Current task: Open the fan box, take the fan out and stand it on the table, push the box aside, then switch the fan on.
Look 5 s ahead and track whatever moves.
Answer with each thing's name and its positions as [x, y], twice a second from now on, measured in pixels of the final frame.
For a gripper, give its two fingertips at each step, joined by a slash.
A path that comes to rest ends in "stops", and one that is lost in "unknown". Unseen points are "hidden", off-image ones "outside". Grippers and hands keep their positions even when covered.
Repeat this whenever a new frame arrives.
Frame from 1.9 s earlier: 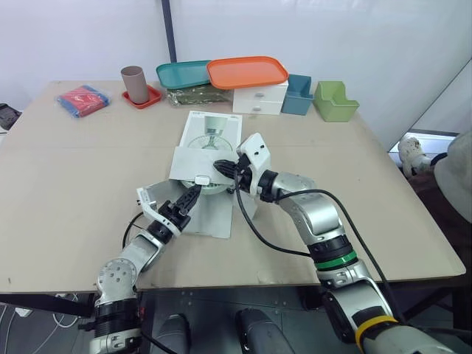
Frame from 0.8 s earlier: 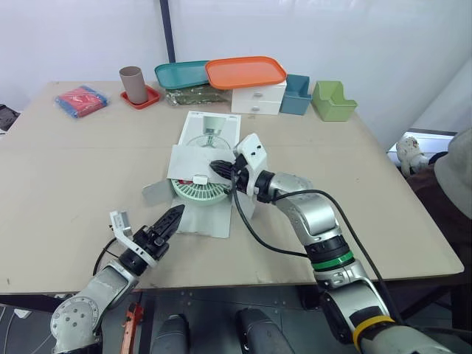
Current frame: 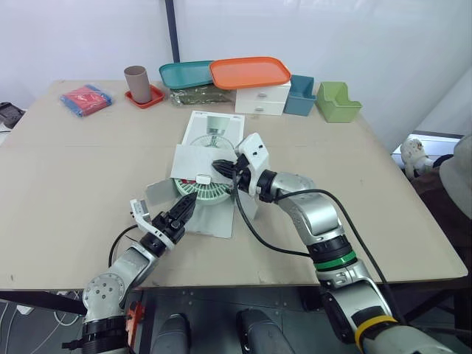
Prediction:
mint green desk fan: [206, 172] [206, 171] [207, 170] [200, 181] [197, 187] [199, 187] [200, 187] [202, 187] [205, 189] [202, 196] [195, 211]
left gripper: [196, 192]/[196, 196] [198, 189]/[198, 194] [198, 190]/[198, 194] [185, 209]/[185, 213] [179, 214]/[179, 221] [177, 202]/[176, 212] [177, 193]/[176, 205] [188, 194]/[184, 206] [191, 196]/[186, 208] [187, 204]/[182, 216] [175, 222]/[172, 232]

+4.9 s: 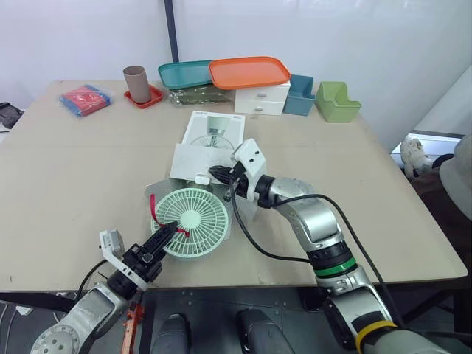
mint green desk fan: [195, 210] [195, 215] [194, 219] [191, 221] [191, 220] [192, 219] stops
left gripper: [177, 222]/[174, 233] [165, 220]/[163, 228] [142, 231]/[146, 238] [121, 240]/[138, 253] [127, 222]/[147, 249] [138, 219]/[151, 249] [148, 215]/[156, 246] [165, 215]/[167, 245] [174, 215]/[172, 244] [176, 217]/[173, 240] [177, 219]/[173, 237]
right gripper: [208, 171]/[209, 169] [206, 172]/[208, 169] [208, 165]/[209, 163] [224, 165]/[225, 162] [243, 185]/[245, 182] [248, 200]/[249, 197] [252, 210]/[254, 208] [252, 218]/[254, 215] [253, 235]/[254, 232] [252, 241]/[252, 237] [250, 243]/[250, 240]

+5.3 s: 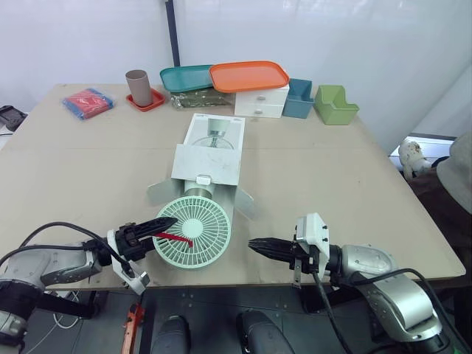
mint green desk fan: [195, 218] [188, 238] [176, 249] [144, 217] [112, 186] [91, 165] [89, 162] [86, 159] [97, 149] [93, 150] [89, 153]
left gripper: [178, 220]/[173, 237] [169, 237]/[165, 258] [154, 246]/[152, 269] [111, 216]/[124, 242] [68, 186]/[96, 215] [42, 166]/[77, 194] [39, 160]/[72, 183] [37, 153]/[66, 171] [21, 145]/[77, 167] [37, 157]/[89, 180] [111, 161]/[150, 193]
right gripper: [248, 244]/[249, 241] [245, 242]/[246, 239] [242, 241]/[243, 238] [236, 243]/[237, 240] [230, 245]/[231, 242] stops

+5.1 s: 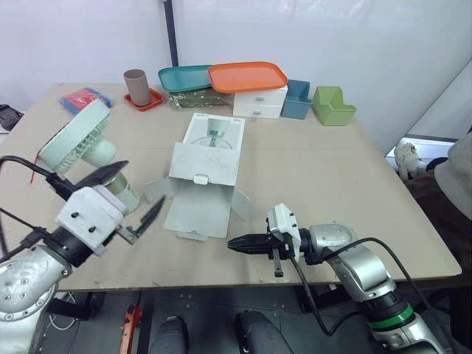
white cardboard fan box: [208, 164] [208, 164] [208, 164] [209, 164] [208, 164] [207, 164] [205, 163] [202, 162] [201, 164] [224, 160] [289, 153]
left gripper: [128, 161]/[165, 195] [171, 200]/[196, 226] [166, 206]/[188, 232] [160, 207]/[181, 235] [159, 209]/[181, 237] [157, 211]/[181, 239] [156, 212]/[181, 239] [156, 213]/[182, 240] [158, 214]/[183, 240] [161, 215]/[185, 243] [165, 213]/[188, 241]
right gripper: [227, 246]/[228, 243] [236, 228]/[237, 225] [239, 215]/[242, 209] [240, 182]/[258, 162] [228, 190]/[248, 170] [216, 197]/[238, 178] [219, 196]/[233, 182] [227, 192]/[232, 184] [238, 182]/[240, 177] [260, 177]/[263, 172] [324, 175]/[328, 171]

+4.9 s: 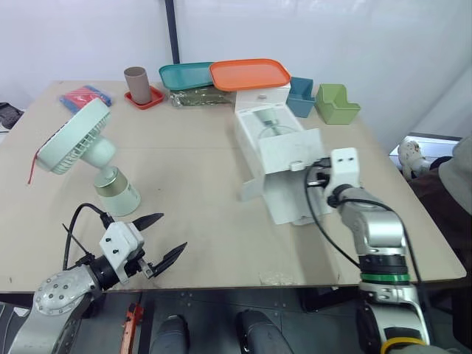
white cardboard fan box: [280, 154] [308, 153] stops
left gripper: [164, 214]/[187, 242] [168, 213]/[191, 241] [169, 213]/[191, 242] [167, 211]/[189, 238] [163, 206]/[187, 231] [146, 210]/[175, 234] [98, 198]/[140, 222] [47, 172]/[102, 191] [6, 142]/[69, 156] [36, 139]/[88, 167] [45, 139]/[76, 154]
right gripper: [316, 174]/[320, 170] [334, 177]/[346, 171] [323, 182]/[348, 171] [297, 198]/[319, 179] [240, 222]/[255, 192] [228, 222]/[240, 190] [212, 224]/[221, 191] [202, 217]/[209, 183] [193, 205]/[200, 170] [192, 212]/[201, 176] [195, 213]/[203, 178]

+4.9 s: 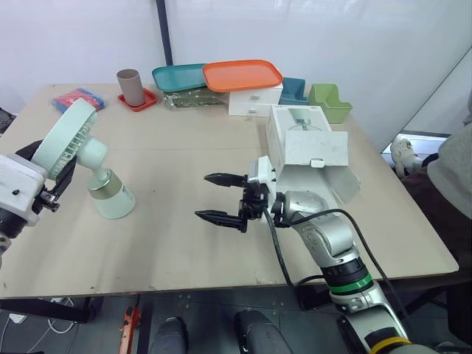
mint green desk fan: [83, 155] [84, 153] [97, 153] [109, 149] [125, 148] [147, 149] [156, 151] [159, 152] [160, 153] [161, 155] [158, 158]
left gripper: [46, 139]/[77, 155] [43, 138]/[75, 151] [56, 149]/[91, 154] [66, 143]/[102, 147] [82, 139]/[118, 143] [106, 141]/[141, 144] [117, 142]/[150, 145] [122, 142]/[154, 146] [123, 144]/[155, 149] [124, 146]/[156, 151] [120, 144]/[162, 153]
right gripper: [195, 212]/[204, 178] [194, 215]/[203, 178] [194, 213]/[204, 178] [186, 201]/[199, 167] [178, 192]/[194, 160] [170, 189]/[187, 159] [166, 184]/[182, 160] [164, 180]/[178, 161] [166, 177]/[179, 162] [169, 173]/[180, 163] [167, 176]/[178, 166]

